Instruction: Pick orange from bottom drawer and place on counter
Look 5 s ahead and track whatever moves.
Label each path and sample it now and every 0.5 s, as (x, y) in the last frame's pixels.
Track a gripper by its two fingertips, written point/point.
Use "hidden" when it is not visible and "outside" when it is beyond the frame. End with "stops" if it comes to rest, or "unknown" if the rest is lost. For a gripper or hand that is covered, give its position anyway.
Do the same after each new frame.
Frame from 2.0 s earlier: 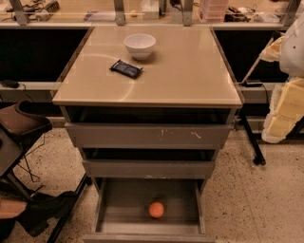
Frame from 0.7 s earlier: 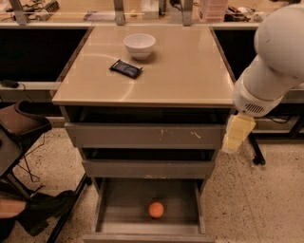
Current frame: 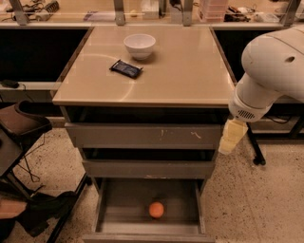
robot gripper with yellow fingers: (223, 151)/(237, 106) (207, 180)/(223, 139) (181, 215)/(200, 180) (157, 214)/(178, 185) (150, 211)/(171, 185) (147, 214)/(167, 189) (139, 218)/(158, 196) (138, 220)/(157, 199) (137, 221)/(156, 199) (135, 220)/(154, 199) (133, 219)/(152, 199)

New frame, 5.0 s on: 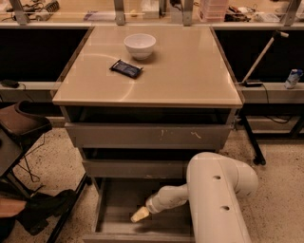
orange: hidden (150, 209) (147, 212) (150, 216) (157, 223) (167, 226) (171, 226) stops
robot gripper with yellow fingers: (133, 219)/(152, 199) (133, 218)/(151, 199) (137, 214)/(148, 202) (140, 210)/(146, 204) (143, 206)/(145, 205) (143, 206)/(145, 205) (143, 206)/(145, 205) (140, 210)/(147, 202) (133, 217)/(152, 197) (143, 212)/(164, 195) (157, 209)/(180, 195)

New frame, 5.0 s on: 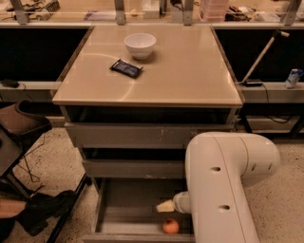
orange: (171, 226) (171, 226) (171, 226) (172, 227) hidden hidden hidden hidden hidden (180, 225) (192, 217)
robot gripper with yellow fingers: (157, 209)/(180, 195) (158, 213)/(180, 199) (160, 221)/(182, 207) (157, 225)/(180, 213) (156, 229)/(179, 217) (155, 232)/(179, 220) (158, 233)/(178, 222) (162, 230)/(177, 222) (163, 228)/(178, 221) (169, 223)/(185, 215) (181, 217)/(199, 209)

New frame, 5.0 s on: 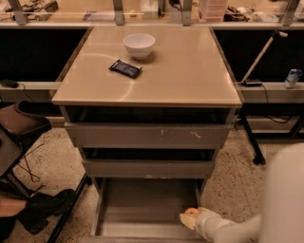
orange: (192, 217) (206, 210) (212, 201) (216, 186) (226, 151) (236, 116) (244, 83) (240, 86) (231, 78) (221, 65) (206, 61)
robot gripper with yellow fingers: (181, 217)/(199, 209) (194, 207)/(214, 202) (199, 197)/(220, 194) (203, 182)/(226, 178) (211, 147)/(238, 143) (218, 112)/(249, 108) (224, 78)/(259, 73) (220, 82)/(255, 77) (214, 73)/(243, 69) (207, 60)/(231, 56) (194, 54)/(216, 51)

